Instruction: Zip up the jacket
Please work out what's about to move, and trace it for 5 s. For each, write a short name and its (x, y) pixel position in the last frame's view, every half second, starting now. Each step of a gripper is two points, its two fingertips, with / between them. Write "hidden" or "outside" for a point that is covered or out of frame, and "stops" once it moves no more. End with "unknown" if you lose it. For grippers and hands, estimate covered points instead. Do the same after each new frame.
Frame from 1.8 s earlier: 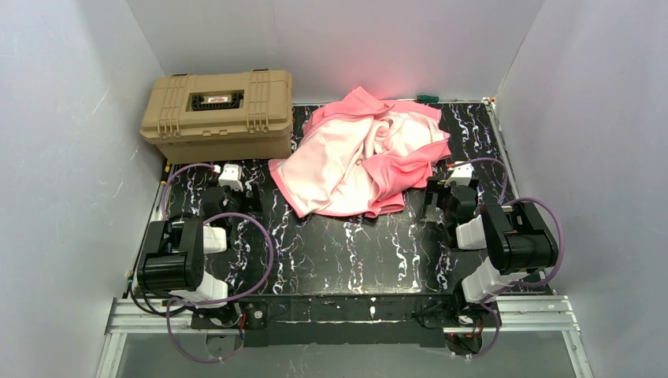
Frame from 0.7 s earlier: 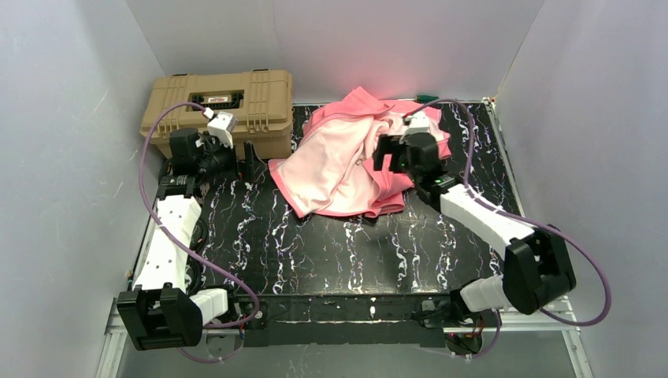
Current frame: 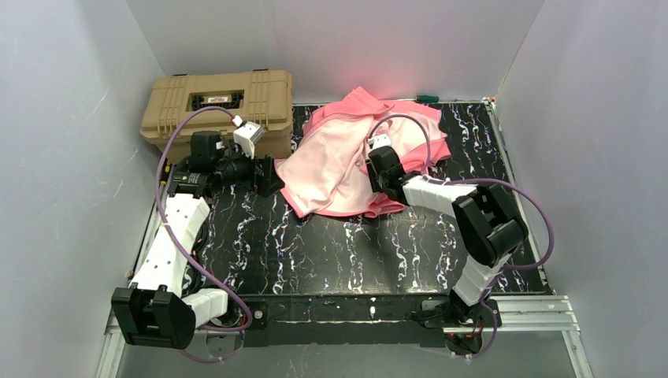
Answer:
robot's left gripper: (261, 172)/(285, 184) (297, 179)/(318, 195) (336, 187)/(357, 193) (357, 186)/(376, 183) (373, 185)/(388, 176) (374, 186)/(383, 179) (371, 182)/(379, 174) (372, 179)/(377, 176) (374, 180)/(374, 179) (363, 184)/(364, 184) (353, 199)/(353, 200)
robot's right gripper: (376, 181)/(387, 178) (389, 190)/(391, 190) (393, 189)/(394, 189) (392, 193)/(394, 193) (390, 194)/(392, 193) (388, 192)/(389, 192) (386, 195)/(388, 194) (385, 197)/(386, 197) (384, 198)/(385, 198) (369, 206)/(385, 197) (370, 194)/(385, 179)

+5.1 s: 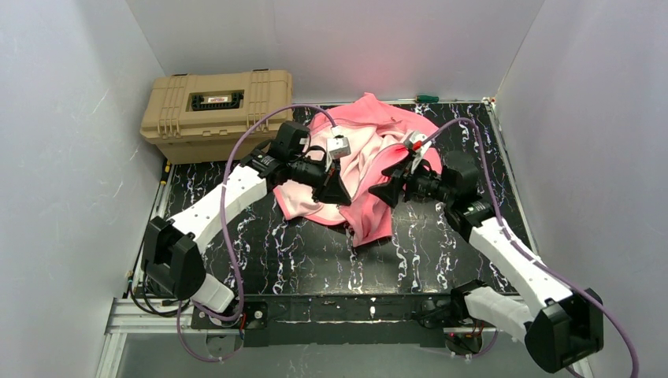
robot's left gripper: (351, 202)/(352, 203) (349, 207)/(349, 208) (347, 210)/(347, 211) (353, 198)/(353, 199) (354, 197)/(354, 198) (350, 200)/(350, 215) (350, 199)/(351, 216) (357, 208)/(357, 223) (358, 214)/(358, 217) stops
robot's right gripper: (368, 189)/(380, 172) (357, 196)/(360, 179) (344, 204)/(345, 186) (345, 224)/(345, 206) (346, 211)/(346, 210) (352, 215)/(352, 215) (361, 220)/(361, 220) (361, 214)/(361, 214) (360, 210)/(360, 210) (359, 217)/(361, 208) (348, 218)/(350, 203)

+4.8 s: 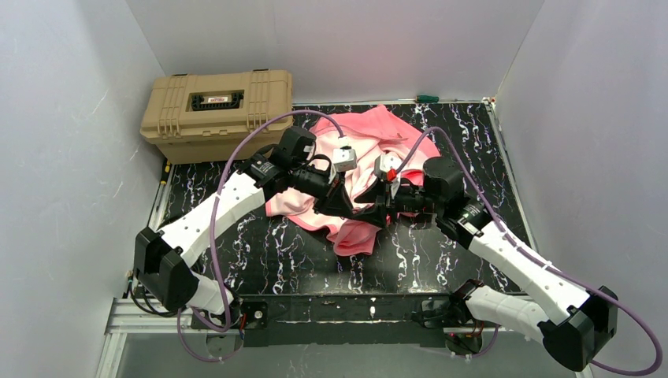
pink jacket: (355, 174) (355, 174) (355, 174) (355, 175) (355, 175) (355, 177) (355, 180) (357, 182) (362, 182) stops
robot's left gripper: (354, 214)/(354, 216) (353, 214)/(353, 216) (353, 214)/(353, 216) (353, 210)/(352, 213) (350, 209)/(350, 212) (331, 180)/(342, 205) (261, 165)/(288, 169) (256, 182)/(281, 181) (294, 191)/(295, 191) (329, 212)/(332, 246) (300, 189)/(322, 209)
robot's right gripper: (351, 216)/(353, 201) (347, 224)/(348, 211) (350, 219)/(350, 213) (353, 217)/(353, 216) (349, 215)/(349, 213) (359, 201)/(359, 200) (375, 221)/(376, 219) (380, 219)/(380, 218) (383, 218)/(384, 217) (391, 212)/(392, 211) (391, 215)/(392, 213)

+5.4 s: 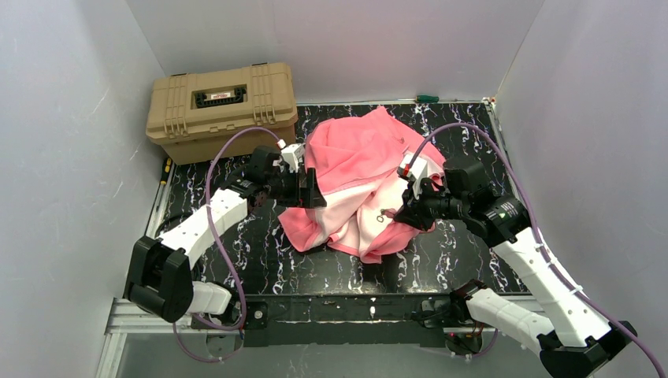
robot's left gripper: (304, 202)/(326, 203) (328, 205)/(328, 206) (339, 211)/(340, 212) (351, 224)/(341, 260) (360, 219)/(346, 247) (371, 234)/(353, 260) (369, 223)/(368, 225) (346, 216)/(336, 240) (366, 217)/(346, 245) (374, 230)/(355, 256) (360, 212)/(345, 238)
robot's right gripper: (393, 217)/(394, 216) (392, 216)/(393, 215) (392, 217)/(393, 215) (398, 215)/(399, 214) (400, 216)/(401, 214) (403, 216)/(404, 214) (406, 216)/(407, 215) (407, 216)/(408, 215) stops

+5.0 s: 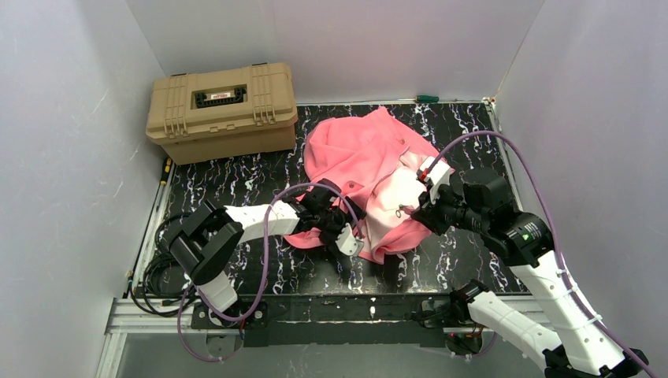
pink jacket: (369, 186) (370, 185) (372, 185) (371, 191) (370, 194) (368, 197) (365, 201) (362, 206) stops
robot's left gripper: (360, 212)/(344, 238) (343, 225)/(342, 228) (350, 191)/(350, 193) (347, 185)/(348, 187) (336, 195)/(337, 197) (330, 183)/(331, 185) (328, 224)/(328, 226) (331, 248)/(325, 261) (342, 256)/(330, 274) (338, 252)/(329, 266) (332, 255)/(327, 262)
robot's right gripper: (411, 214)/(412, 213) (412, 216)/(413, 214) (409, 215)/(410, 214) (395, 213)/(396, 212) (409, 200)/(410, 199) (420, 198)/(421, 197) (419, 194)/(421, 193) (411, 197)/(413, 196) (409, 200)/(410, 199) stops

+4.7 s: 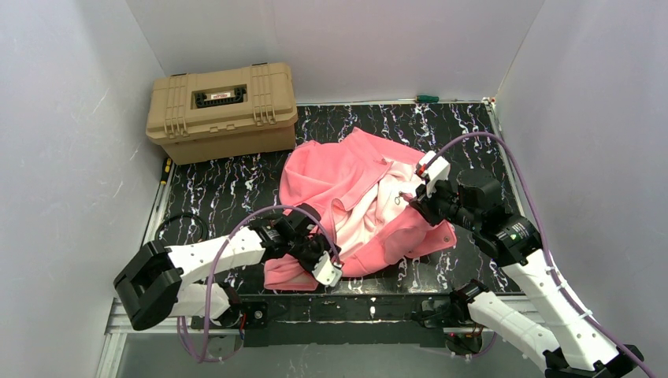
robot's left gripper: (337, 254)/(329, 267) (332, 247)/(320, 267) (324, 249)/(320, 256) (330, 227)/(328, 232) (328, 222)/(328, 228) (324, 228)/(322, 251) (323, 221)/(323, 241) (320, 223)/(320, 241) (318, 219)/(319, 237) (321, 224)/(320, 241) (320, 217)/(321, 236)

